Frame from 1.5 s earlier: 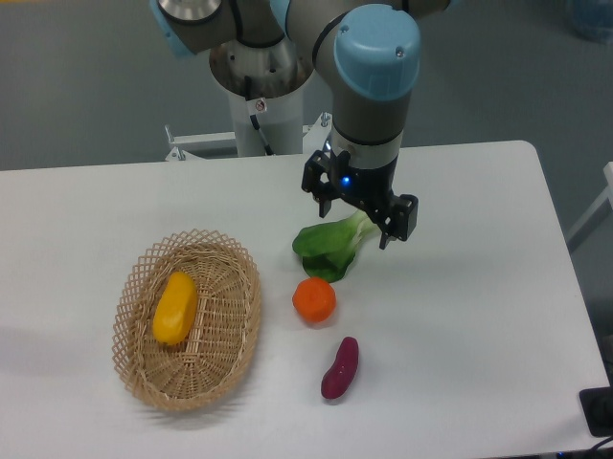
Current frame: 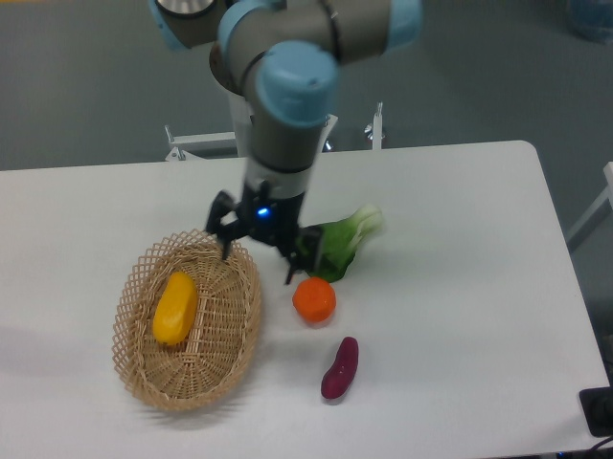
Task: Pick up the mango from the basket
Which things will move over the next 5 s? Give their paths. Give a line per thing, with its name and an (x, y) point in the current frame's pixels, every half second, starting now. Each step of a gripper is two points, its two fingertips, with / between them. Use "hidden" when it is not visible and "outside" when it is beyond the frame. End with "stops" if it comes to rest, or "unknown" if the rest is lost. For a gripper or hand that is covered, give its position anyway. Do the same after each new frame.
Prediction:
yellow mango: (175, 308) (175, 308) (175, 308) (175, 308) (175, 308) (175, 308) (174, 308) (173, 309) (181, 311) (224, 308) (297, 287)
gripper: (290, 276)/(231, 253) (221, 300)/(166, 281) (188, 323)/(139, 306) (191, 323)/(143, 307) (190, 325)/(144, 309) (187, 328)/(141, 312) (187, 329)/(150, 317) (182, 328)/(155, 320) (181, 331)/(156, 324) (229, 328)/(202, 322) (319, 299)/(291, 290)

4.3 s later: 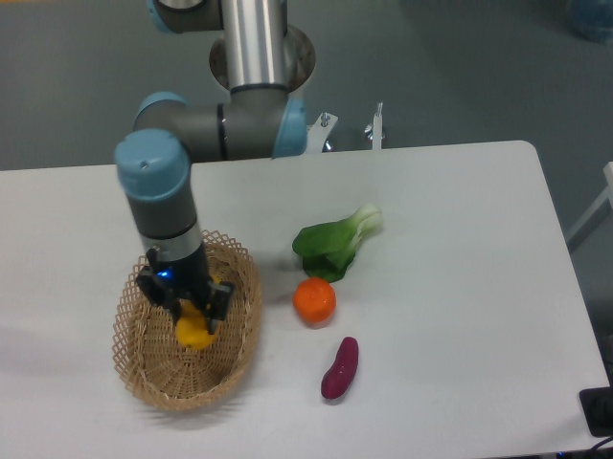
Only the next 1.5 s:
yellow mango: (199, 313) (275, 297) (342, 265) (409, 232)
gripper: (211, 328)/(184, 322) (285, 311)/(257, 303) (379, 269)/(352, 257) (422, 245)/(397, 231)

